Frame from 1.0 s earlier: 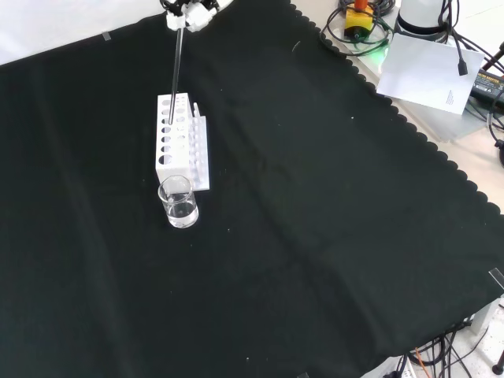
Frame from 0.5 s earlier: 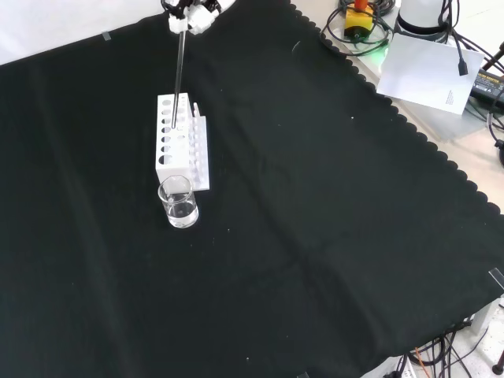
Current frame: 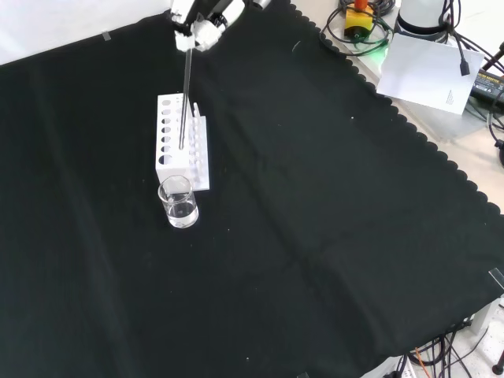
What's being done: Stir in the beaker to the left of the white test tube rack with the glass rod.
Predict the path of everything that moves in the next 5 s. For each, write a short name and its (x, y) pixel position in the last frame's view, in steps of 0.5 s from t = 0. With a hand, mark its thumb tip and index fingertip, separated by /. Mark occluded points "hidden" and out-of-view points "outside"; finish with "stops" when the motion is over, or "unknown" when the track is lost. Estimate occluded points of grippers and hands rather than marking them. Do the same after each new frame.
glass rod: (186, 94) (187, 120) (182, 135) (177, 150) (172, 165) (169, 170) (168, 169) (171, 160) (178, 174) (169, 168) (169, 168)
white robot hand: (198, 44)/(185, 46) (197, 69)/(185, 72) (190, 87)/(178, 90) (182, 104)/(171, 109) (175, 121)/(164, 128) (170, 127)/(160, 134) (169, 127)/(158, 135) (172, 117)/(161, 124) (180, 133)/(170, 140) (170, 127)/(160, 134) (169, 127)/(159, 134)

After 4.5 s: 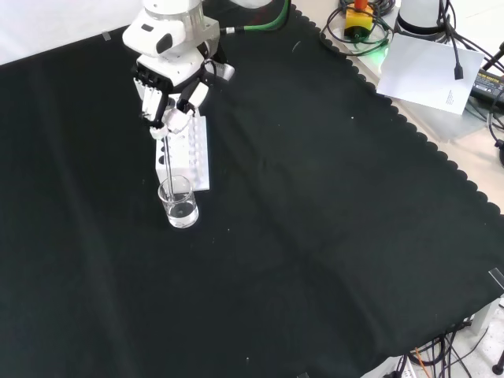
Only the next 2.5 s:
glass rod: (169, 168) (169, 168) (169, 169) (172, 167) (184, 168) (173, 176)
white robot hand: (170, 127)/(160, 134) (169, 127)/(159, 134) (168, 127)/(158, 134) (171, 125)/(161, 132) (184, 127)/(174, 134) (172, 134)/(162, 142)

